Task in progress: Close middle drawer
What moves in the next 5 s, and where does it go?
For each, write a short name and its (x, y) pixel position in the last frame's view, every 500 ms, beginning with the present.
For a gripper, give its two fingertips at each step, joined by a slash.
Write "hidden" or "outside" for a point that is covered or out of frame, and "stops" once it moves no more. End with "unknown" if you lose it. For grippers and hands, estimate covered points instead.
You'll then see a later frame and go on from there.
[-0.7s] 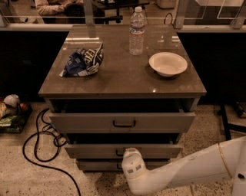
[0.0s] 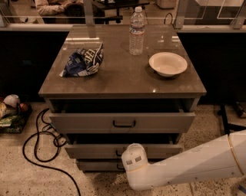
robot gripper: (130, 161)/(138, 161) (138, 160)/(145, 160) (145, 159)/(151, 159) (151, 158)/(156, 158) (151, 156)/(156, 157) (149, 153)/(153, 154) (147, 150)/(152, 150) (146, 148)/(150, 148) stops

